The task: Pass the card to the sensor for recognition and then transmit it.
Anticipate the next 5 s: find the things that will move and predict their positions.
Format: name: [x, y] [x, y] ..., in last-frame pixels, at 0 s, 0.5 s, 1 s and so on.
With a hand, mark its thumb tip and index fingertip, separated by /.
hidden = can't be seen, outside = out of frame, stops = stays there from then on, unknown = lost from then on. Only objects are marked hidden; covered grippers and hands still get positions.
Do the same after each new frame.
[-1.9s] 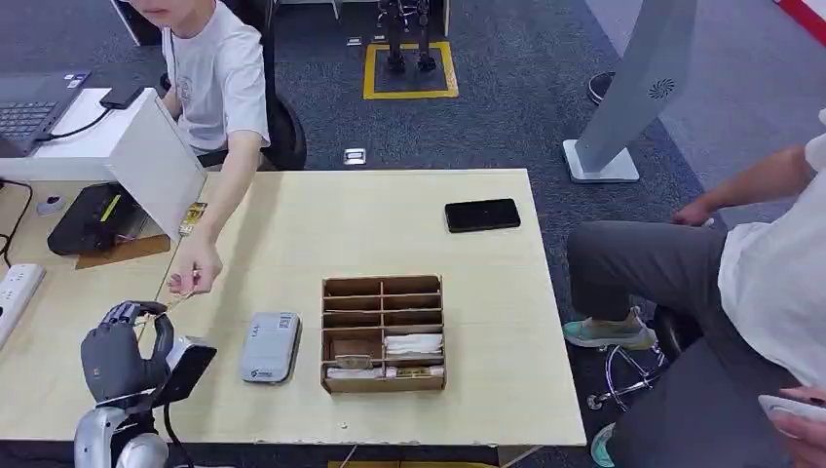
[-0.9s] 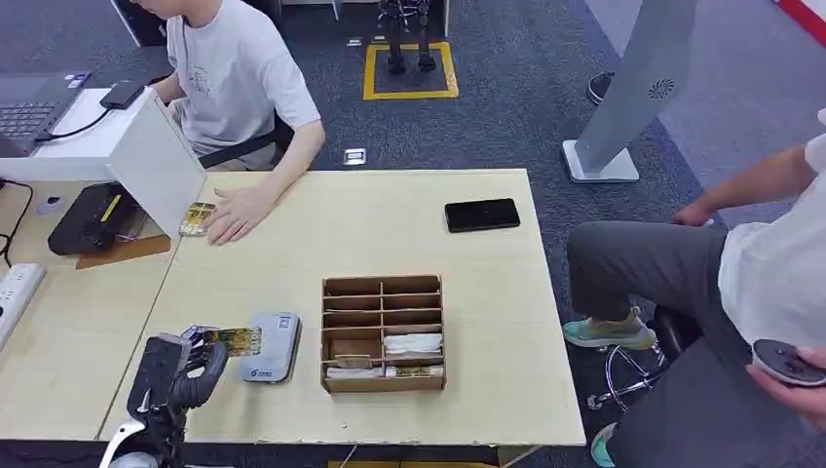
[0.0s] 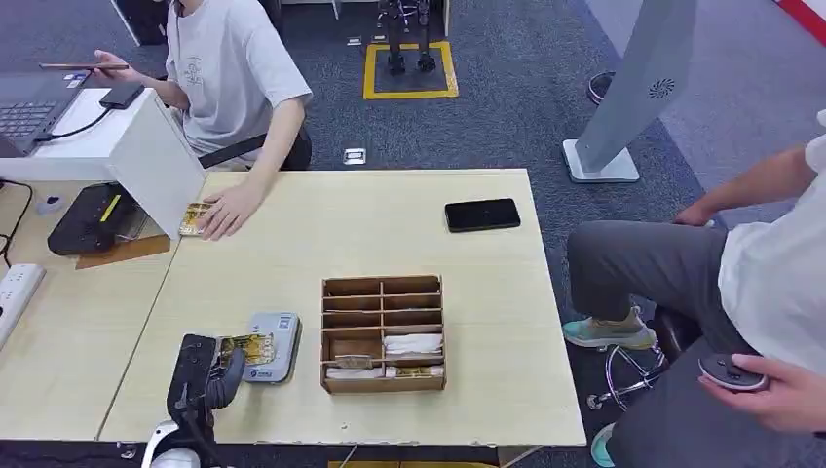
gold patterned card: [246, 349] [250, 353] [258, 356] [237, 331] [167, 267] [156, 232] [154, 230] [167, 221] [196, 208] [195, 216] [194, 219]
grey card reader: [271, 346] [273, 350] [277, 354] [288, 353] stops
thin smartphone: [84, 66] [83, 45] [88, 40] [95, 50] [85, 66] [66, 68] [64, 66] [65, 63] [86, 61] [112, 57] [106, 69]
round remote control: [733, 372] [718, 367] [739, 372] [797, 375] [752, 335] [721, 322] [731, 328] [751, 336] hidden hidden [805, 253]
robot hand: [237, 350]/[230, 340] [242, 351]/[242, 342] [251, 352]/[243, 344] [226, 338]/[213, 331] [156, 277]/[145, 272] [144, 240]/[136, 229] [148, 239]/[104, 217] [175, 255]/[85, 204] [233, 295]/[176, 223] [321, 360]/[311, 284] [327, 340]/[311, 268]
far person's right-side hand: [203, 200]/[196, 226] [193, 200]/[192, 223] [200, 199]/[209, 219] [226, 207]/[236, 217] [214, 194]/[225, 209] [194, 189]/[211, 214] [167, 204]/[190, 232] [185, 209]/[186, 220] [199, 198]/[209, 209] [195, 204]/[203, 217] [196, 204]/[204, 217]
far person's left-side hand: [97, 52]/[94, 71] [103, 38]/[75, 49] [116, 36]/[81, 44] [111, 42]/[90, 54] [98, 56]/[86, 71] [73, 50]/[73, 71] [69, 46]/[66, 65] [71, 44]/[66, 60] [88, 39]/[82, 58] [96, 40]/[89, 63] [88, 65]/[90, 80]
near person's right-side hand: [733, 358]/[700, 379] [716, 354]/[688, 376] [737, 354]/[706, 375] [785, 345]/[754, 371] [749, 314]/[712, 329] [722, 302]/[687, 321] [725, 306]/[693, 328] [737, 309]/[709, 335] outside outside [813, 238]/[786, 242]

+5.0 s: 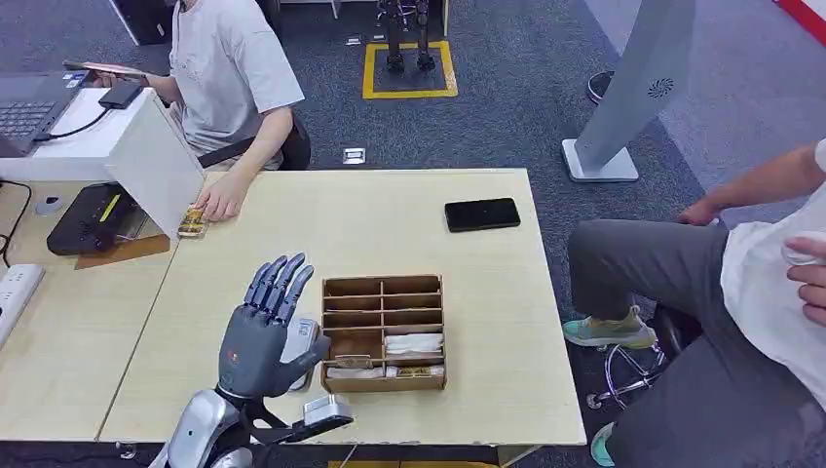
thin smartphone: [106, 69] [67, 59] [95, 23] [102, 25] [106, 23] [101, 25] [101, 23] [105, 19] [110, 16] [115, 18] [108, 25]
round remote control: [805, 253] [787, 259] [760, 253] [747, 261] [738, 266] [751, 261] [761, 258] [757, 252] [749, 246] [742, 244] [729, 245]
robot hand: [327, 340]/[311, 268] [334, 349]/[325, 275] [342, 348]/[332, 274] [355, 345]/[341, 269] [356, 344]/[341, 269] [356, 343]/[341, 268] [352, 341]/[334, 264] [351, 340]/[332, 264] [352, 339]/[333, 263] [355, 336]/[336, 260] [357, 333]/[338, 256]
far person's left-side hand: [88, 65]/[90, 80] [88, 35]/[68, 65] [114, 18]/[80, 23] [133, 22]/[90, 28] [132, 19]/[90, 25] [125, 18]/[86, 28] [127, 16]/[88, 23] [131, 13]/[93, 20] [135, 10]/[98, 17] [138, 11]/[101, 18] [137, 16]/[100, 29]
near person's right-side hand: [813, 238]/[786, 242] [790, 246]/[756, 249] [761, 243]/[729, 246] [751, 255]/[716, 255] [742, 260]/[707, 261] [753, 256]/[718, 256] [761, 252]/[726, 253] [758, 246]/[723, 246] [752, 240]/[717, 240] [745, 238]/[711, 238] [733, 239]/[698, 239]

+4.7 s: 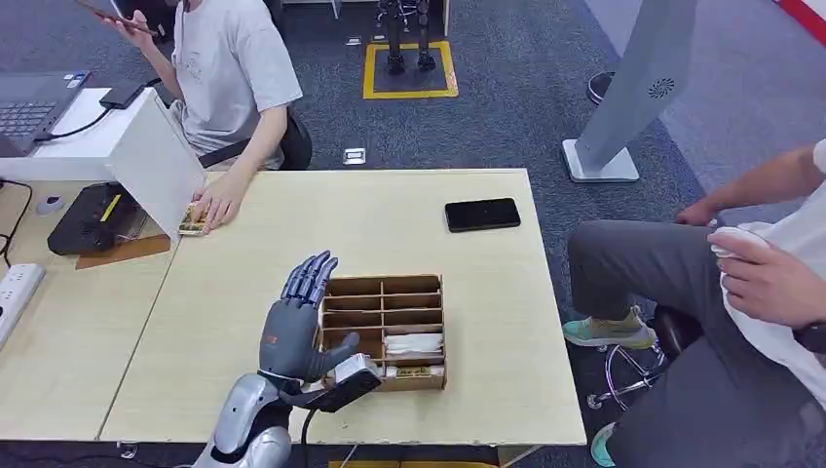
gold patterned card: hidden hidden hidden hidden hidden hidden hidden hidden [342, 309] [342, 306] [301, 255]
thin smartphone: [116, 18] [103, 30] [104, 52] [113, 58] [121, 57] [115, 58] [108, 60] [101, 75] [106, 81] [103, 58] [107, 49]
round remote control: [740, 243] [723, 246] [720, 247] [716, 251] [712, 253] [711, 253] [709, 255] [711, 259] [715, 261] [737, 251] hidden
robot hand: [356, 335]/[337, 259] [357, 331]/[339, 255] [357, 331]/[339, 254] [358, 332]/[340, 256] [359, 334]/[343, 259] [358, 332]/[343, 258] [354, 327]/[343, 254] [355, 325]/[347, 259] [345, 313]/[346, 301] [345, 310]/[346, 299] [298, 251]/[299, 239]
far person's left-side hand: [138, 12]/[102, 19] [137, 18]/[99, 36] [123, 38]/[102, 57] [121, 44]/[97, 62] [124, 45]/[105, 61] [116, 49]/[108, 64] [114, 47]/[100, 67] [101, 58]/[94, 78] [119, 58]/[106, 79] [112, 47]/[103, 61] [117, 44]/[99, 56]
near person's right-side hand: [743, 238]/[709, 238] [727, 239]/[692, 239] [724, 240]/[691, 241] [720, 245]/[687, 246] [717, 248]/[684, 249] [716, 247]/[683, 248] [715, 251]/[682, 252] [716, 256]/[683, 259] [720, 260]/[687, 261] [741, 249]/[707, 251] outside

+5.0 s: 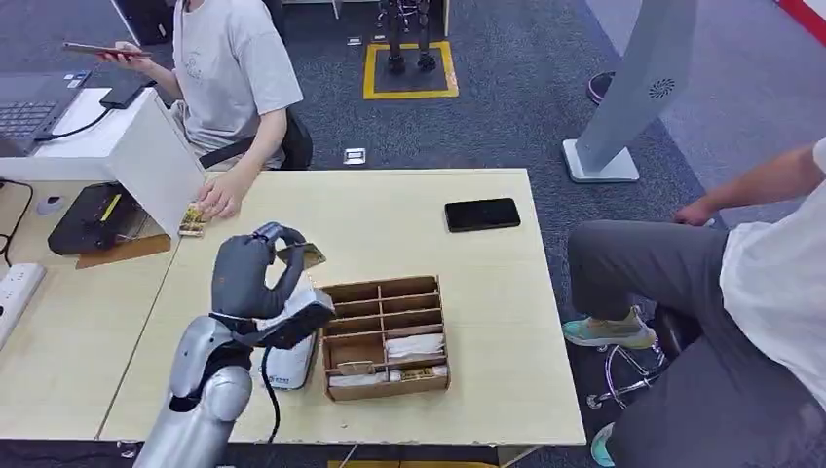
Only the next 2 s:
gold patterned card: [301, 255] [206, 162] [182, 138] [186, 149] [196, 156]
thin smartphone: [107, 49] [85, 80] [80, 80] [81, 76] [93, 61]
round remote control: hidden hidden [783, 208] [796, 221] hidden
robot hand: [298, 251]/[299, 239] [187, 155]/[188, 142] [173, 132]/[173, 119] [176, 149]/[163, 119] [165, 184]/[107, 80]
far person's right-side hand: [197, 198]/[199, 211] [232, 186]/[235, 207] [190, 120]/[222, 155] [206, 141]/[210, 153] [214, 156]/[206, 165]
far person's left-side hand: [117, 44]/[99, 56] [97, 70]/[94, 79] [95, 71]/[93, 84] [91, 56]/[89, 73] [108, 48]/[95, 59]
near person's right-side hand: outside outside [800, 197]/[751, 213] [813, 211]/[776, 217] outside

